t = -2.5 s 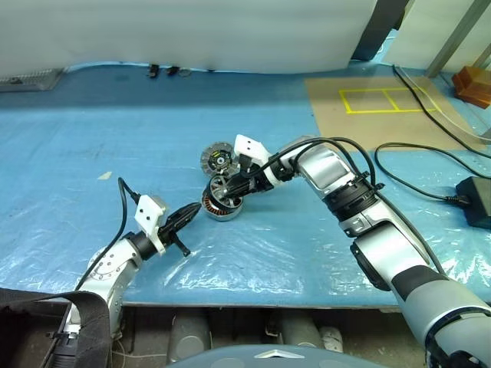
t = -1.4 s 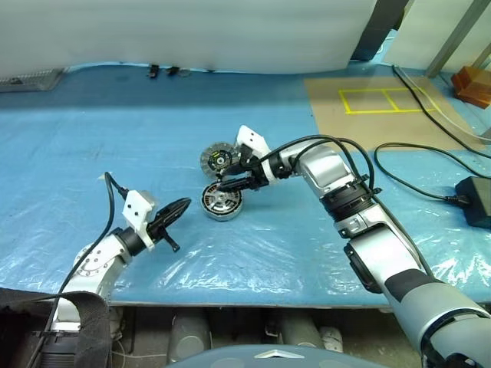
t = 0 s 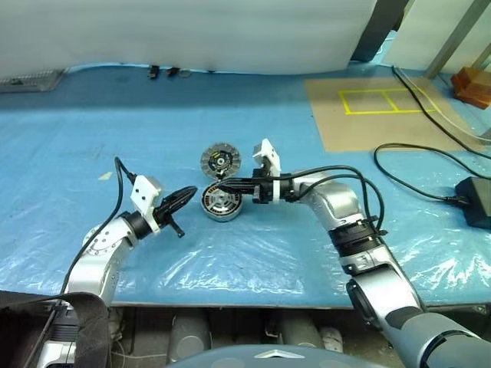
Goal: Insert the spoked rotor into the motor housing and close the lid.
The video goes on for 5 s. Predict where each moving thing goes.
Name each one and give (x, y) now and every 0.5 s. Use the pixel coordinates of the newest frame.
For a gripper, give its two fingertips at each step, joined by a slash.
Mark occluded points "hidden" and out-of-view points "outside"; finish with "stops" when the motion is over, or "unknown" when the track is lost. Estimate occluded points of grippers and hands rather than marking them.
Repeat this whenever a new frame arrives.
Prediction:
round silver motor housing: (222, 202) (225, 202) (229, 202) (232, 202) (232, 202) (233, 202) (231, 202) (229, 202) (226, 202) (223, 202) (221, 202)
round silver motor lid: (220, 160) (224, 160) (229, 160) (234, 161) (237, 177) (240, 192) (238, 195) (235, 195) (232, 195) (227, 196) (226, 196)
left gripper: (195, 186)/(197, 189) (202, 170)/(205, 172) (217, 152)/(220, 155) (232, 140)/(235, 143) (240, 158)/(243, 162) (249, 177)/(251, 181) (240, 185)/(242, 189) (219, 191)/(221, 194) (198, 197)/(200, 199) stops
right gripper: (216, 186)/(219, 182) (224, 186)/(226, 183) (229, 190)/(232, 187) (233, 192)/(236, 189) (250, 196)/(253, 193) (267, 199)/(270, 196) (259, 198)/(264, 191) (242, 198)/(251, 182) (226, 197)/(238, 174) (220, 204)/(230, 177) (217, 203)/(225, 180)

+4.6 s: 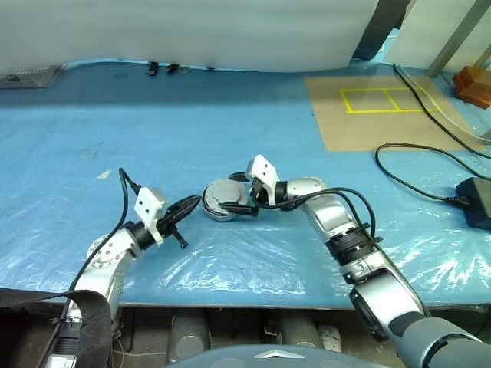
round silver motor housing: (222, 202) (221, 202) (219, 198) (218, 195) (219, 191) (218, 196) (217, 201) (218, 199) (222, 194) (223, 195) (223, 199)
round silver motor lid: (226, 196) (226, 196) (222, 193) (220, 190) (219, 186) (218, 192) (217, 197) (218, 195) (222, 190) (223, 192) (223, 195)
left gripper: (199, 195)/(201, 198) (198, 194)/(200, 197) (192, 194)/(195, 196) (190, 194)/(192, 196) (191, 191)/(193, 193) (195, 187)/(197, 190) (198, 184)/(201, 186) (200, 184)/(203, 186) (203, 186)/(205, 188) (210, 183)/(213, 186) (219, 183)/(221, 186)
right gripper: (219, 205)/(229, 177) (217, 203)/(224, 180) (212, 200)/(220, 177) (209, 198)/(217, 176) (208, 195)/(216, 172) (207, 200)/(215, 177) (206, 205)/(214, 181) (208, 203)/(216, 180) (211, 199)/(219, 176) (212, 200)/(219, 177) (212, 205)/(219, 181)

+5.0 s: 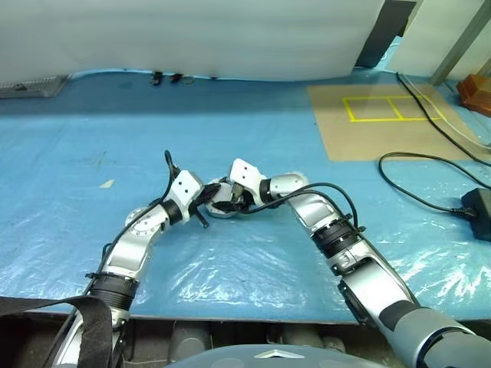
round silver motor housing: (223, 199) (224, 199) (224, 199) (223, 199) (222, 198) (216, 192) (212, 192) (224, 147) (217, 140) (209, 141) (202, 144)
round silver motor lid: (223, 195) (224, 195) (224, 195) (223, 195) (222, 194) (214, 188) (211, 187) (223, 143) (217, 135) (209, 137) (202, 140)
left gripper: (219, 183)/(221, 186) (222, 186)/(225, 189) (222, 187)/(225, 190) (222, 187)/(225, 190) (219, 184)/(222, 186) (212, 179)/(215, 182) (203, 171)/(206, 174) (176, 162)/(178, 164) (193, 146)/(196, 151) (196, 143)/(197, 152) (200, 139)/(200, 152)
right gripper: (212, 205)/(219, 181) (209, 207)/(218, 179) (219, 203)/(231, 180) (234, 197)/(248, 186) (222, 202)/(227, 205) (224, 189)/(229, 197) (224, 188)/(229, 196) (236, 149)/(237, 159) (230, 140)/(231, 151) (223, 143)/(224, 153) (216, 146)/(217, 156)

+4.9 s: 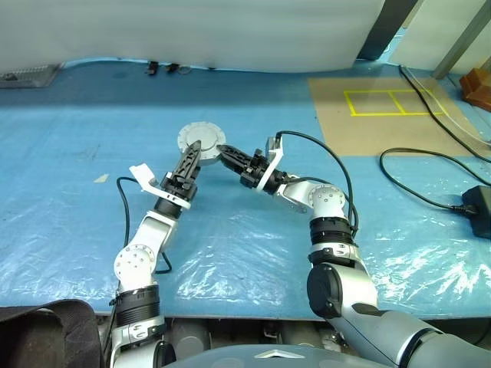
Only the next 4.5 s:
round silver motor housing: (202, 144) (205, 142) (209, 141) (198, 139) (140, 147) (117, 157) (108, 163) (105, 164) (103, 166) (102, 167)
round silver motor lid: (201, 140) (205, 139) (209, 137) (198, 135) (139, 143) (116, 153) (107, 159) (104, 161) (102, 162) (101, 163)
left gripper: (199, 140)/(199, 152) (201, 139)/(201, 151) (202, 138)/(202, 150) (192, 137)/(192, 149) (135, 146)/(138, 155) (113, 152)/(118, 162) (96, 152)/(103, 164) (124, 155)/(136, 170) (163, 160)/(182, 178) (198, 164)/(221, 185)
right gripper: (216, 146)/(218, 156) (212, 146)/(214, 157) (208, 146)/(210, 157) (205, 145)/(206, 156) (195, 149)/(199, 160) (193, 155)/(198, 162) (198, 161)/(203, 166) (215, 169)/(222, 165) (233, 177)/(245, 162) (251, 181)/(267, 159)

